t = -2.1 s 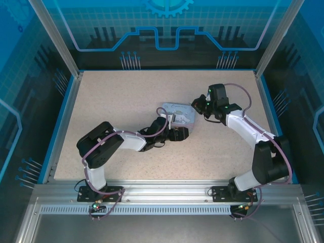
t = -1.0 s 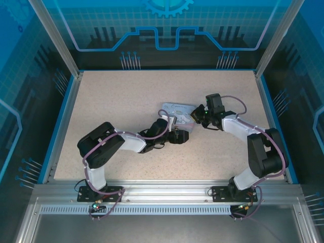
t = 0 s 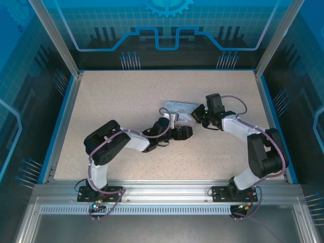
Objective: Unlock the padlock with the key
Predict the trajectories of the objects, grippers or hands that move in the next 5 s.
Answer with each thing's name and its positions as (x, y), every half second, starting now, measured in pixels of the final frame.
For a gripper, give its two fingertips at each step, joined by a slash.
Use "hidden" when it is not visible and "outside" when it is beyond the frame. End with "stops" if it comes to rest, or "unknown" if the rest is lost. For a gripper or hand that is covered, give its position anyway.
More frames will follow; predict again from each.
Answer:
light blue cartoon tin box: (181, 115) (181, 116) (181, 116) (180, 116) (180, 116) (180, 116) (180, 116) (180, 116) (180, 117) (181, 120) (176, 123)
robot's left gripper: (180, 130)/(192, 130) (181, 130)/(191, 128) (183, 133)/(191, 131) (181, 133)/(188, 129) (181, 133)/(186, 130) (182, 132)/(187, 129) (182, 132)/(186, 130) (183, 131)/(184, 130) (181, 132)/(182, 131) (181, 134)/(182, 133) (173, 137)/(174, 137)

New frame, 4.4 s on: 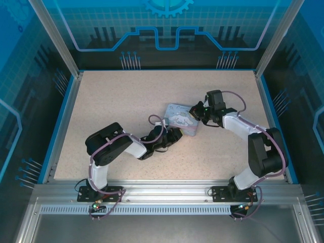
light blue cartoon tin box: (182, 119) (177, 122) (173, 123) (172, 120) (174, 117) (175, 116) (178, 115) (180, 114) stops
robot's left gripper: (181, 134)/(182, 133) (176, 137)/(177, 136) (167, 138)/(168, 137) (171, 133)/(172, 132) (175, 126)/(176, 125) (176, 121)/(177, 120) (179, 125)/(180, 124) stops
robot's right gripper: (190, 113)/(190, 113) (188, 112)/(188, 112) (184, 130)/(184, 130) (181, 133)/(181, 133) (185, 126)/(185, 126) (186, 124)/(186, 124) (186, 129)/(186, 129) (188, 132)/(188, 132) (187, 130)/(187, 130) stops

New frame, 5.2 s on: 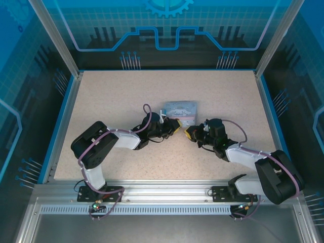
light blue cartoon tin box: (180, 114) (180, 114) (180, 114) (180, 113) (180, 112) (179, 111) (178, 110) (177, 109) (176, 109) stops
robot's left gripper: (180, 126)/(181, 125) (181, 126)/(181, 125) (181, 126)/(181, 126) (181, 126)/(182, 125) (181, 123)/(182, 122) (181, 122)/(181, 121) (180, 122)/(180, 121) (179, 121)/(179, 120) (178, 120)/(179, 119) (177, 122)/(178, 121) (177, 123)/(177, 122)
robot's right gripper: (185, 130)/(185, 130) (185, 130)/(185, 130) (185, 130)/(185, 130) (185, 129)/(185, 129) (185, 126)/(185, 126) (185, 125)/(185, 125) (184, 124)/(184, 124) (182, 122)/(182, 122) (181, 121)/(181, 121) (180, 122)/(180, 123) (179, 124)/(179, 124)

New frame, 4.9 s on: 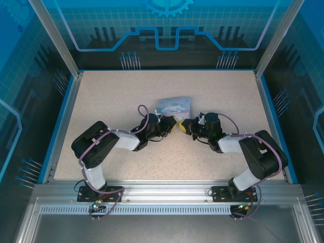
light blue cartoon tin box: (175, 110) (175, 110) (176, 111) (176, 114) (178, 116) (180, 116) (182, 117) (182, 117) (181, 117) stops
small blue padlock: (176, 123) (176, 123) (177, 124) (178, 128) (178, 132) hidden hidden hidden hidden hidden (178, 139)
robot's left gripper: (177, 123)/(178, 122) (176, 124)/(177, 122) (177, 124)/(177, 123) (178, 128)/(179, 127) (178, 132)/(178, 130) (178, 130)/(179, 129) (180, 130)/(180, 129) (180, 130)/(181, 129) (180, 130)/(181, 129) (180, 129)/(181, 128) (178, 133)/(179, 132)
robot's right gripper: (180, 124)/(180, 124) (179, 124)/(179, 124) (178, 122)/(180, 129) (184, 118)/(188, 129) (181, 120)/(189, 120) (182, 133)/(187, 130) (181, 136)/(185, 133) (181, 135)/(184, 133) (181, 133)/(182, 132) (177, 135)/(184, 131) (185, 140)/(196, 137)

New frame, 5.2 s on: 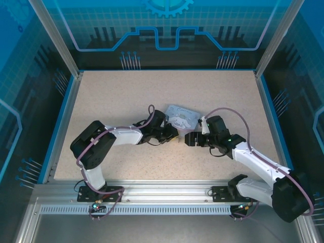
light blue cartoon tin box: (181, 120) (182, 121) (182, 121) (178, 116) (173, 109) stops
small blue padlock: (178, 139) (179, 139) (178, 138) (177, 132) (176, 127) (176, 127) (176, 127) hidden hidden hidden (172, 125)
robot's left gripper: (177, 136)/(178, 136) (172, 141)/(179, 137) (164, 140)/(174, 134) (159, 138)/(172, 131) (156, 137)/(169, 130) (152, 126)/(165, 119) (151, 118)/(163, 109) (151, 118)/(163, 109) (151, 120)/(163, 111) (152, 119)/(164, 110) (152, 117)/(164, 108)
robot's right gripper: (186, 138)/(197, 138) (183, 137)/(194, 140) (179, 138)/(190, 142) (178, 125)/(189, 130) (175, 112)/(185, 117) (180, 123)/(186, 125) (173, 125)/(180, 126) (173, 126)/(180, 127) (171, 127)/(178, 127) (172, 128)/(175, 128) (175, 129)/(175, 129)

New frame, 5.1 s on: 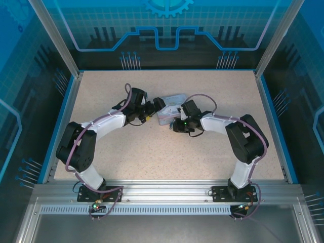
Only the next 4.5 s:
small blue padlock: (172, 125) (172, 125) hidden hidden hidden hidden hidden hidden (178, 123) (184, 119)
robot's left gripper: (152, 115)/(164, 106) (151, 114)/(163, 105) (152, 114)/(163, 105) (146, 113)/(160, 105) (145, 114)/(159, 107) (145, 114)/(159, 107) (145, 115)/(159, 108) (144, 116)/(158, 110) (147, 114)/(163, 110) (149, 113)/(164, 110)
robot's right gripper: (175, 129)/(177, 129) (173, 126)/(180, 128) (169, 125)/(175, 127) (169, 124)/(174, 127) (169, 124)/(174, 126) (169, 123)/(173, 124) (170, 123)/(171, 124) (175, 124)/(176, 124) (178, 123)/(178, 123) (184, 118)/(184, 118)

